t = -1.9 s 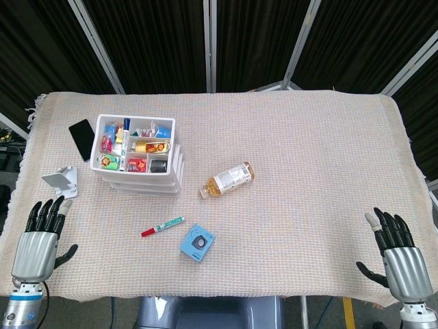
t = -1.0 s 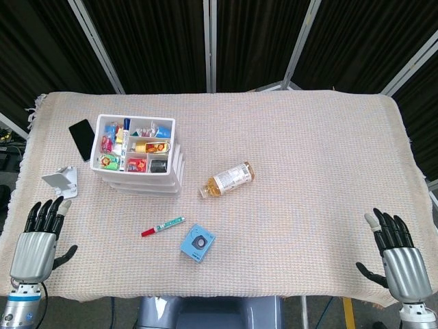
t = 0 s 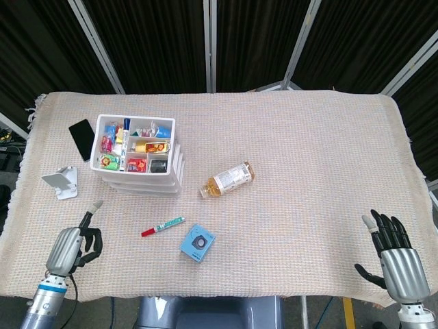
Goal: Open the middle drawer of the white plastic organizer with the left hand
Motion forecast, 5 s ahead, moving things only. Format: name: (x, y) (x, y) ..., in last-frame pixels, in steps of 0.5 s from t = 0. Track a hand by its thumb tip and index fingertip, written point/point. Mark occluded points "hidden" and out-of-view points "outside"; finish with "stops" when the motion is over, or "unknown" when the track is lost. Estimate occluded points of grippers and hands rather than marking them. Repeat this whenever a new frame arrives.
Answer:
translucent plastic drawer: (142, 169) (142, 169) (142, 169) (142, 169) (142, 169) (143, 173) (143, 176) (143, 176) stops
left robot hand: (81, 262)/(102, 202) (100, 244)/(120, 191) (115, 230)/(135, 183) (124, 227)/(142, 182) (129, 226)/(148, 182) (129, 229)/(152, 188) (124, 235)/(152, 200) (112, 242)/(136, 198) (99, 238)/(124, 191) (98, 231)/(122, 189) (99, 231)/(121, 194)
right robot hand: (356, 265)/(363, 216) (355, 265)/(362, 216) (354, 265)/(361, 216) (354, 265)/(361, 216) (354, 265)/(360, 216) (353, 266)/(359, 217) (353, 266)/(358, 217) (352, 266)/(357, 218) stops

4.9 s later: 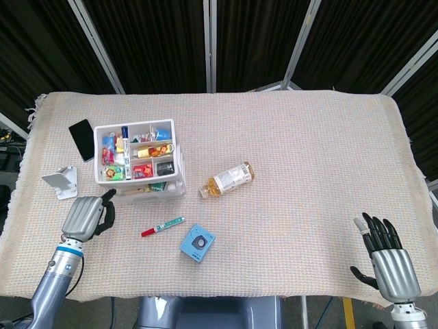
translucent plastic drawer: (143, 178) (143, 185) (144, 192) (144, 194) (145, 199) (146, 204) stops
yellow binder clip: (147, 188) (149, 197) (150, 204) (150, 206) (153, 209) (156, 213) stops
small green packet: (158, 184) (160, 193) (161, 200) (161, 201) (164, 204) (166, 207) stops
left robot hand: (99, 230)/(121, 192) (98, 237)/(122, 204) (98, 243)/(124, 214) (97, 242)/(121, 215) (99, 247)/(123, 221) (101, 255)/(127, 228) (97, 259)/(127, 226) (110, 238)/(125, 215) (129, 216)/(132, 202) (143, 213)/(148, 199) (152, 218)/(160, 206)

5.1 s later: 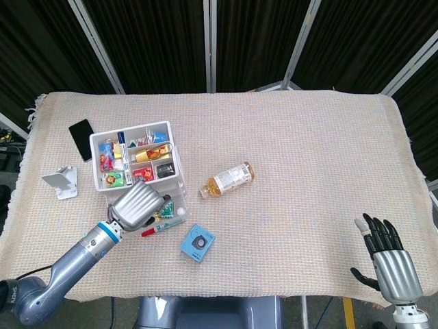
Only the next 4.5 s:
yellow binder clip: (157, 215) (157, 215) (157, 216) (156, 216) (155, 214) (153, 211) (132, 212) (98, 216) (71, 244) (65, 259)
left robot hand: (153, 219)/(163, 208) (152, 219)/(162, 209) (155, 219)/(163, 212) (153, 218)/(161, 211) (151, 216)/(158, 209) (148, 211)/(154, 206) (126, 213)/(132, 207) (92, 216)/(97, 211) (80, 225)/(90, 208) (78, 239)/(81, 198)

